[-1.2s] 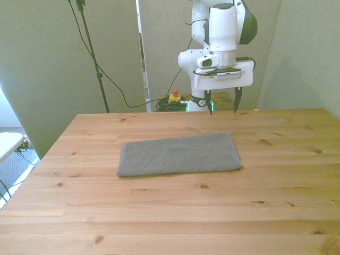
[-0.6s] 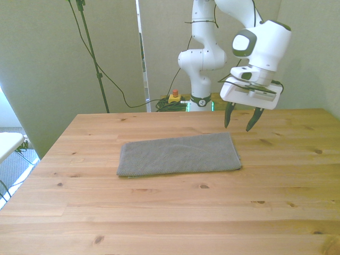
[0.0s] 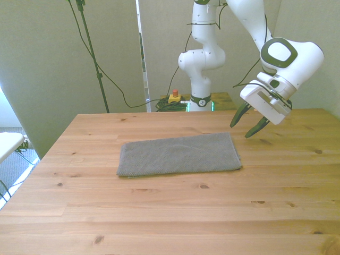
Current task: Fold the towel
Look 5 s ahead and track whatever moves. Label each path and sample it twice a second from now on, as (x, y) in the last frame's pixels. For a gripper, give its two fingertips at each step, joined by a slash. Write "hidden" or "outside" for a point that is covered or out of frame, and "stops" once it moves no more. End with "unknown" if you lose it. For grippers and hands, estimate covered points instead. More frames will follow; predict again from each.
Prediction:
gray towel: (180, 155) (180, 155) (180, 155) (180, 155) (180, 155) (181, 155) (182, 154) (176, 149) (170, 143) (156, 148) (146, 151)
gripper: (232, 125)/(246, 135) (235, 130)/(247, 139) (221, 131)/(233, 141) (211, 131)/(224, 142) (213, 135)/(223, 143) (216, 139)/(222, 143) (224, 139)/(225, 139) (215, 123)/(215, 123) (183, 103)/(183, 103) (152, 109)/(152, 109) (137, 119)/(137, 119)

